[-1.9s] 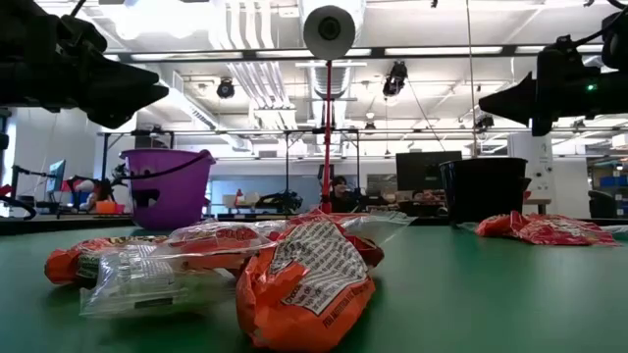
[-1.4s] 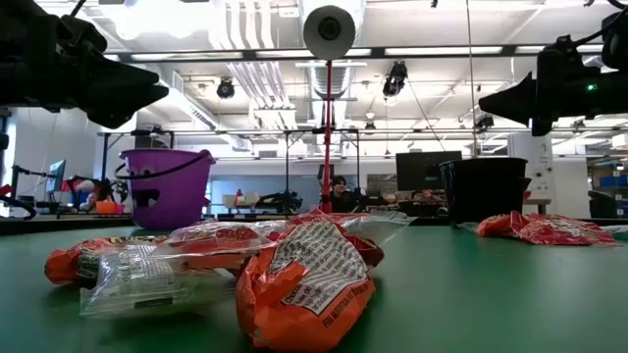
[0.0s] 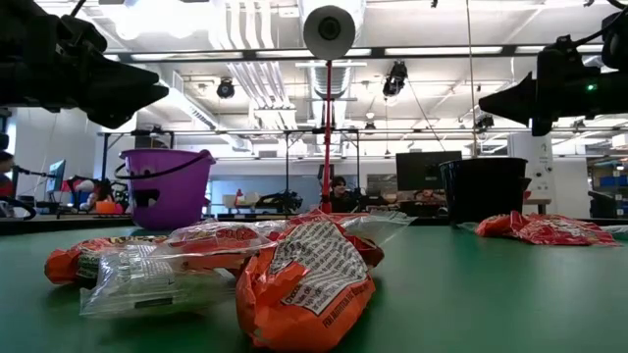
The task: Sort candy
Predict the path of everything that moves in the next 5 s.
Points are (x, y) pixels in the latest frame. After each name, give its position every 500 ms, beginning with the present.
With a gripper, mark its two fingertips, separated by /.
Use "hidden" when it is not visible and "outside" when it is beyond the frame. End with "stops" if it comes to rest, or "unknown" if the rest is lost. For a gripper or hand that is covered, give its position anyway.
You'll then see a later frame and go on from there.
robot's right gripper: (476, 120)/(477, 123) (476, 120)/(477, 123) (476, 120)/(477, 123) (476, 120)/(477, 123) (475, 117)/(476, 120) (475, 58)/(476, 63) (447, 59)/(449, 65) (430, 65)/(432, 71) stops

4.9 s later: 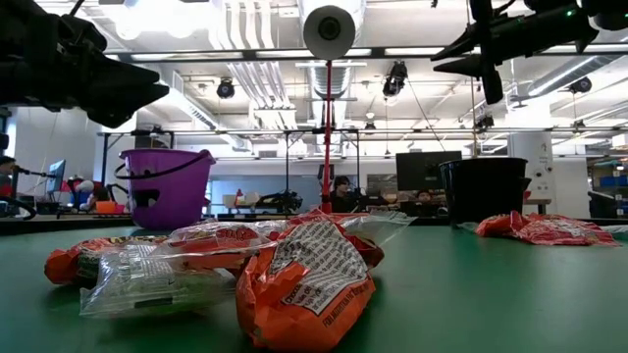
robot's left gripper: (166, 91)/(158, 80) (169, 97)/(162, 84) (174, 80)/(167, 65) (187, 69)/(188, 54) (196, 51)/(201, 39) (203, 34)/(209, 21) (206, 49)/(213, 39) (202, 32)/(206, 18) (201, 29)/(204, 15) (190, 28)/(193, 15) (182, 25)/(184, 12)
robot's right gripper: (428, 63)/(430, 70) (428, 63)/(430, 70) (427, 67)/(429, 73) (422, 76)/(424, 82) (418, 50)/(419, 57) (418, 35)/(419, 52) (419, 16)/(417, 35) (432, 6)/(430, 27) outside/(418, 16) outside/(398, 10) outside/(385, 8)

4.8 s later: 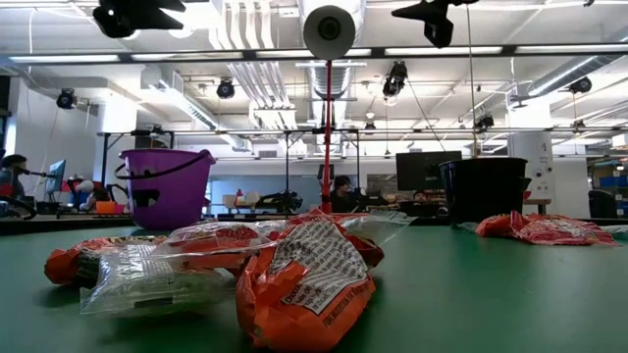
small orange wrapped candy: (546, 223) (546, 223) (546, 223) (546, 223) (546, 223) (546, 223) (546, 223) (549, 224) (557, 225) (550, 218) (515, 189)
robot's right gripper: outside/(388, 14) (405, 21)/(410, 43) (417, 31)/(426, 53) (472, 83)/(487, 97) (516, 145)/(536, 153) (542, 172)/(562, 176) (551, 202)/(572, 204) (555, 221)/(576, 223) (562, 231)/(576, 232) (567, 230)/(570, 230) (520, 194)/(523, 194)

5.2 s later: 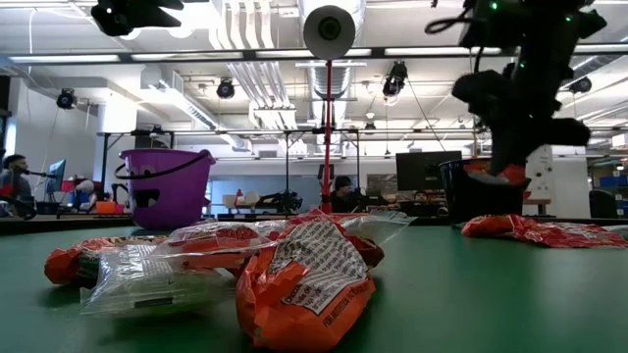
small orange wrapped candy: (496, 173) (467, 119) (478, 114) (484, 121) (481, 121) (478, 120) (477, 120) (474, 120) stops
robot's right gripper: (496, 176)/(498, 177) (466, 122)/(468, 123) (480, 119)/(483, 119) (487, 126)/(490, 126) (485, 127)/(487, 127) (479, 124)/(482, 124) (479, 124)/(481, 124) (470, 126)/(473, 126) stops

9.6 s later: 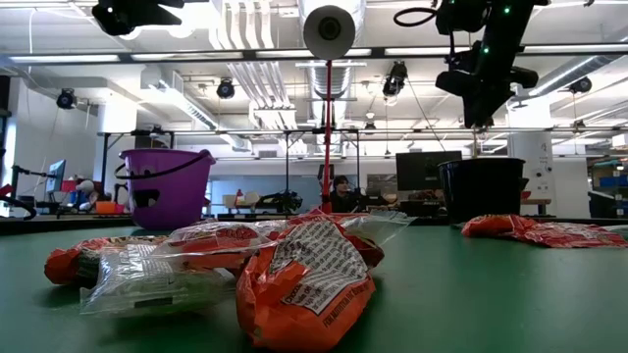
robot's left gripper: (183, 22)/(184, 9) (183, 22)/(184, 9) (183, 22)/(184, 9) (187, 28)/(189, 15) (196, 36)/(199, 19) (196, 6)/outside (197, 35)/(199, 23) (221, 80)/(223, 71) (235, 116)/(238, 106) (265, 148)/(271, 137) (283, 182)/(292, 173)
robot's right gripper: (468, 129)/(477, 127) (468, 129)/(476, 127) (462, 127)/(471, 125) (461, 128)/(469, 125) (448, 128)/(461, 131) (410, 107)/(420, 118) (409, 103)/(418, 115) (404, 81)/(412, 97) (412, 76)/(419, 92) (433, 82)/(440, 97) (448, 72)/(452, 88)

